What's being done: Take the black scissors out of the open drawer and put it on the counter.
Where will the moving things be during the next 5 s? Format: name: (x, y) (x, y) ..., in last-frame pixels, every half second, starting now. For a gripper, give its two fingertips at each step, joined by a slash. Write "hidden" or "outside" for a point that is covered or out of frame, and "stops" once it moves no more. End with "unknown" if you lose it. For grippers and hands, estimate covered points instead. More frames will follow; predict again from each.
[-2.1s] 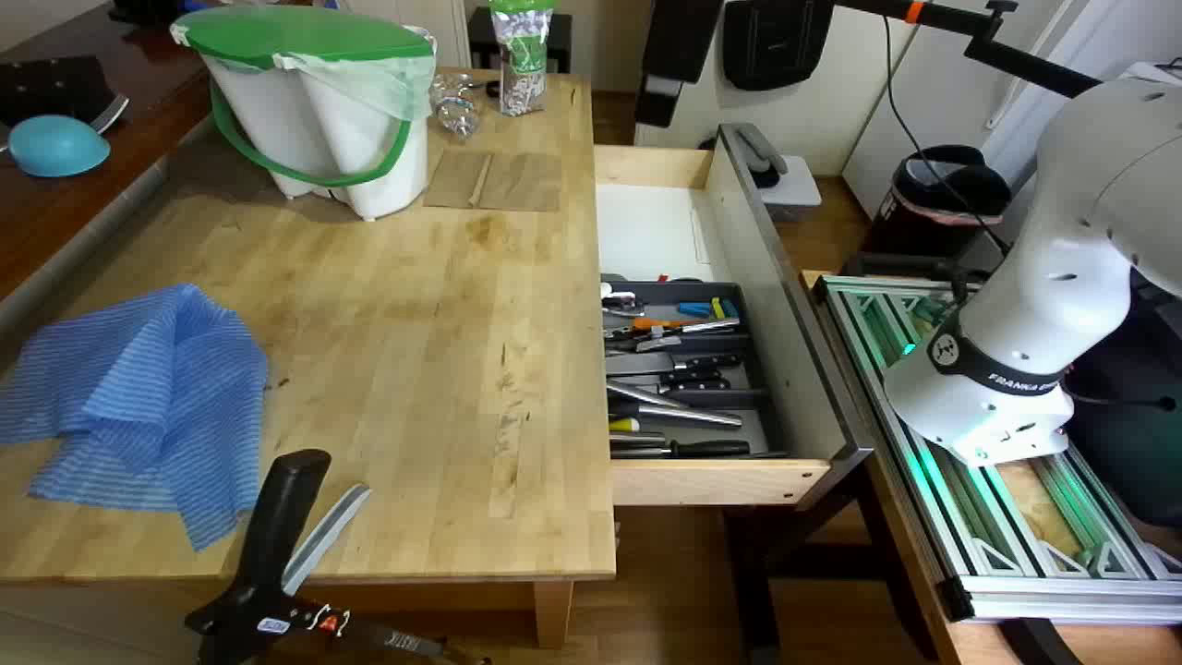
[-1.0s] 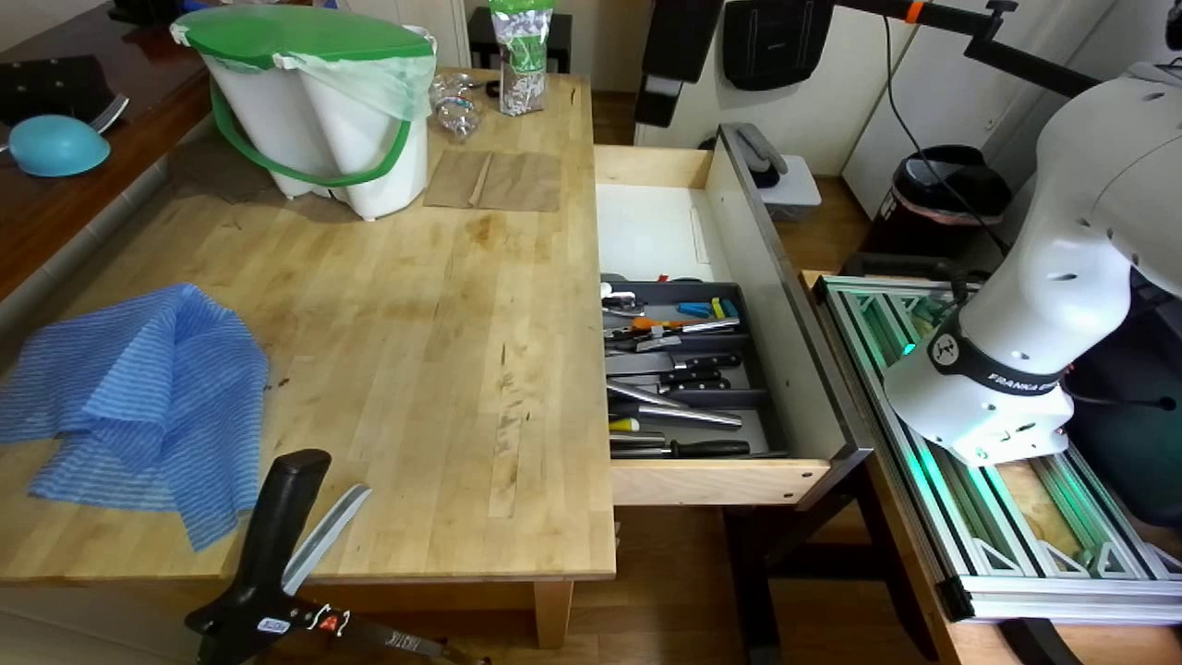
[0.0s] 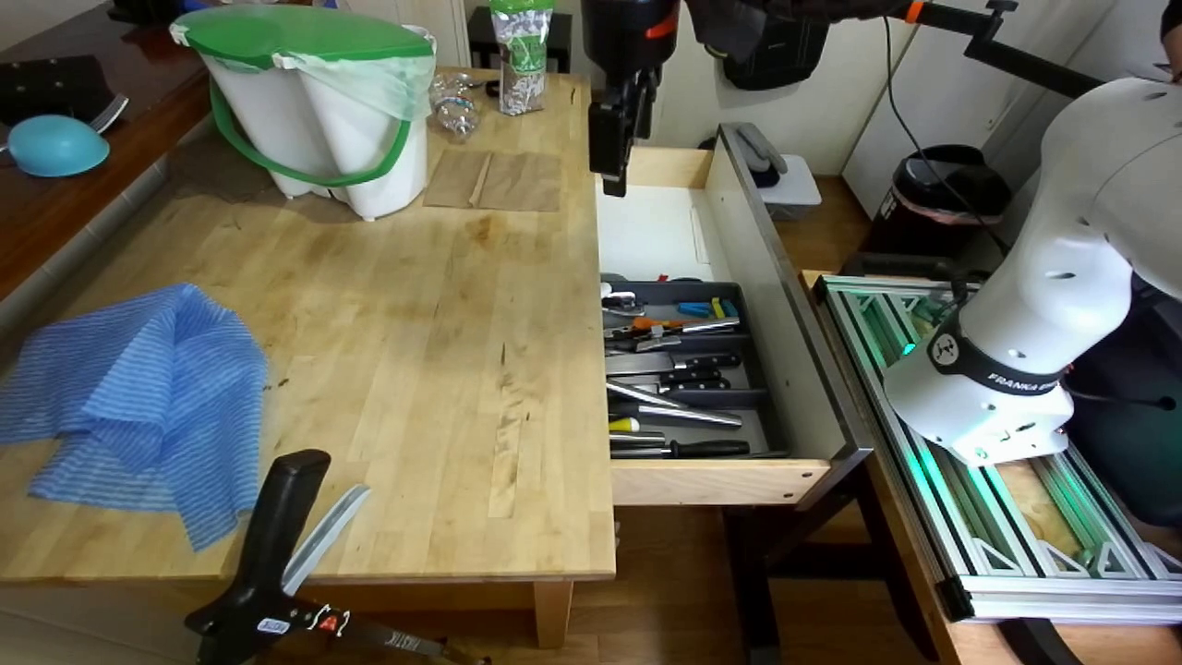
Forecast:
gripper: (637, 134)/(615, 188) (663, 177)/(640, 225) (666, 182)/(642, 231) (657, 217)/(644, 270) (654, 227)/(646, 280) (641, 223)/(630, 276) (636, 249)/(621, 297) (638, 259)/(623, 304) (638, 259)/(624, 305) (634, 253)/(621, 299) (625, 264)/(613, 309)

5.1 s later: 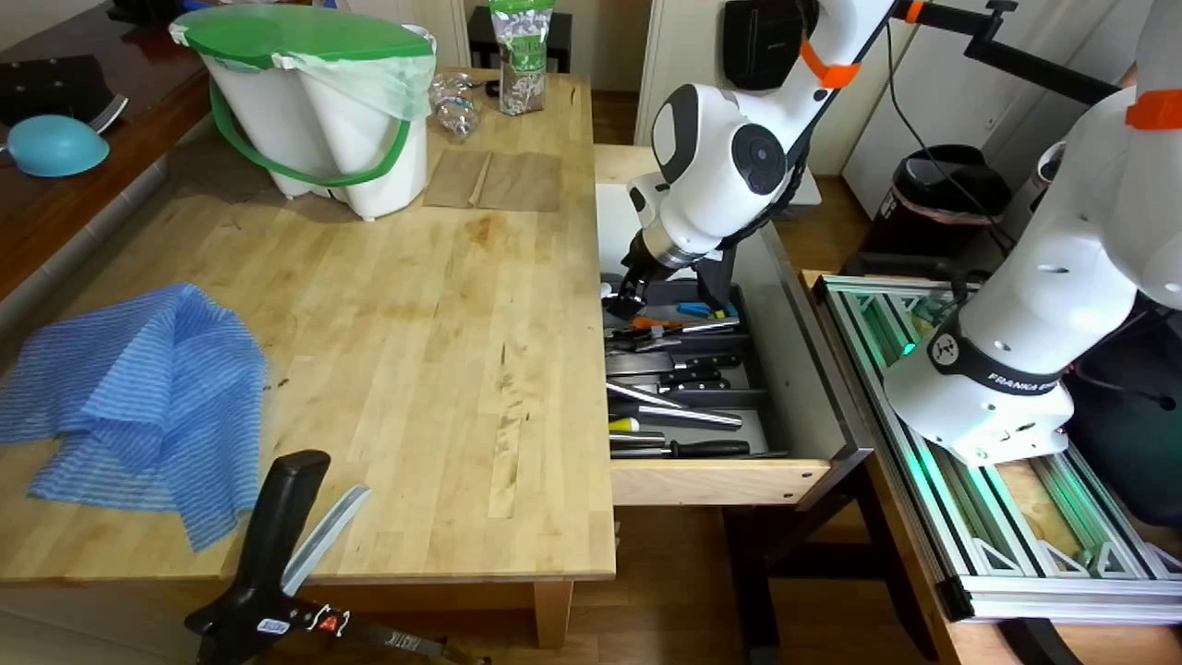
black scissors: (609, 325) (609, 325) (609, 325) (609, 325) (609, 325) (609, 325) (609, 324) (608, 320) (613, 320) (629, 321) (643, 330)
gripper: (624, 267)/(612, 311) (635, 283)/(622, 325) (642, 278)/(627, 317) (631, 269)/(616, 303) (622, 269)/(607, 305) (626, 284)/(613, 318) (622, 294)/(615, 313) (614, 298)/(613, 304) (624, 306)/(623, 310) (648, 311)/(647, 315) (662, 336)/(662, 340)

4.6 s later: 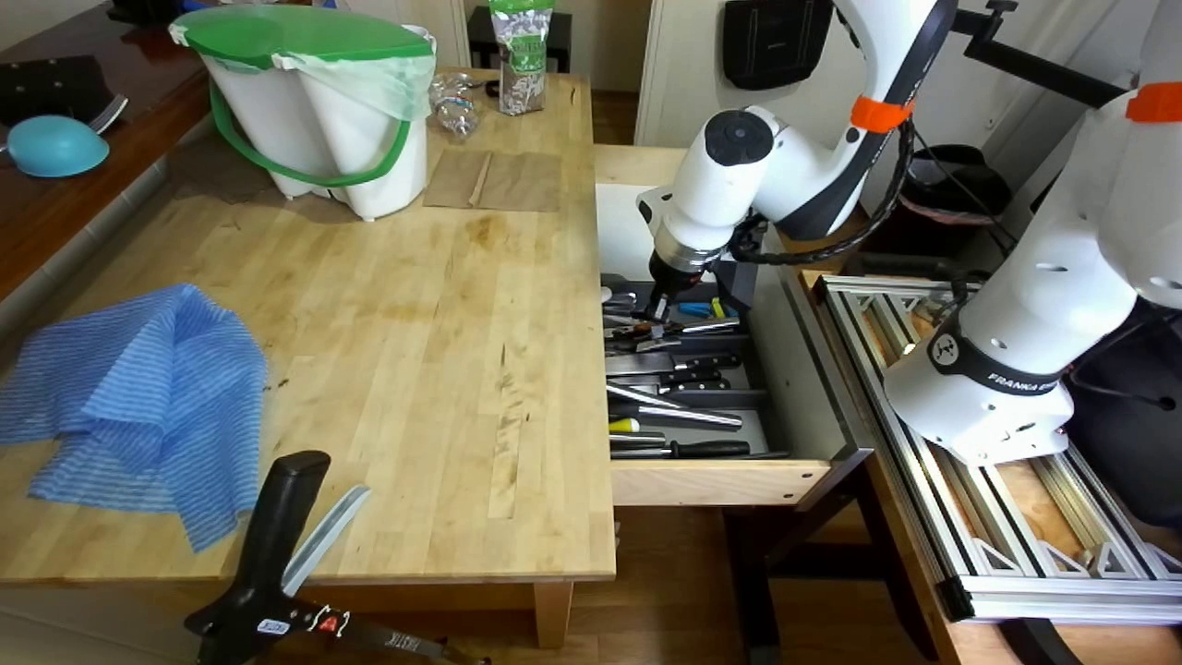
black scissors: (632, 321) (645, 332) (669, 314) (715, 217) (685, 126) (582, 94) (480, 151) (479, 196) (476, 223) (483, 237) (489, 244)
gripper: (651, 314)/(650, 318) (665, 341)/(665, 345) (704, 310)/(703, 314) (745, 213)/(743, 218) (705, 121)/(704, 127) (603, 80)/(604, 86) (511, 142)/(512, 148) (503, 195)/(504, 201) (503, 216)/(504, 222) (510, 228)/(510, 245) (505, 204)/(503, 258)

